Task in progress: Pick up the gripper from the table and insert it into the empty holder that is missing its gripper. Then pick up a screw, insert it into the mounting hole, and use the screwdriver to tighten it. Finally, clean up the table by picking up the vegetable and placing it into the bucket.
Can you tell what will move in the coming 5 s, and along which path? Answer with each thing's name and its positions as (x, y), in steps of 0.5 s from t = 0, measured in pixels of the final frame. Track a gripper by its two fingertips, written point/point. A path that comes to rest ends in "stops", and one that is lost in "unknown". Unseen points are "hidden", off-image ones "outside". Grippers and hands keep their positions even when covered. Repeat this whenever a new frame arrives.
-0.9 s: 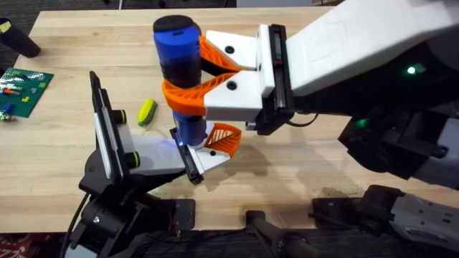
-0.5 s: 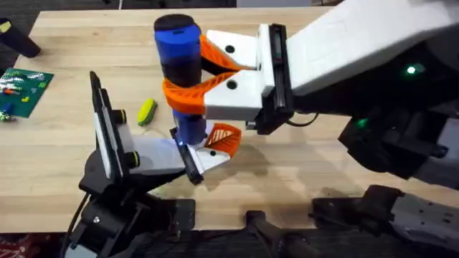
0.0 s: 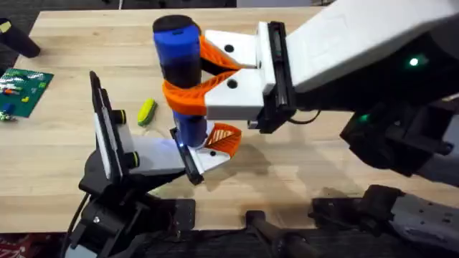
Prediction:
blue and black electric screwdriver: (183, 78) (189, 64) (192, 70) (195, 64) (194, 64) (191, 62) (188, 61) (188, 59) (191, 57) (193, 57) (198, 55)
right gripper: (164, 87)/(169, 51) (171, 73)/(176, 36) (175, 78)/(179, 42) (177, 74)/(181, 37) (176, 72)/(181, 35) (173, 70)/(177, 34) (170, 70)/(174, 32) (171, 67)/(175, 29) (173, 63)/(178, 26) (175, 61)/(180, 24) (180, 59)/(185, 21)

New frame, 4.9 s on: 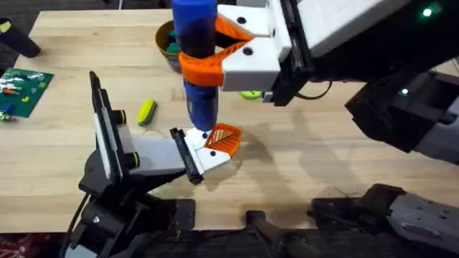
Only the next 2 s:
blue and black electric screwdriver: (198, 54) (197, 58) (194, 56) (189, 48) (184, 39)
right gripper: (180, 59)/(185, 21) (180, 61)/(184, 23) (176, 59)/(181, 21) (169, 49)/(175, 13) (162, 38)/(169, 4)

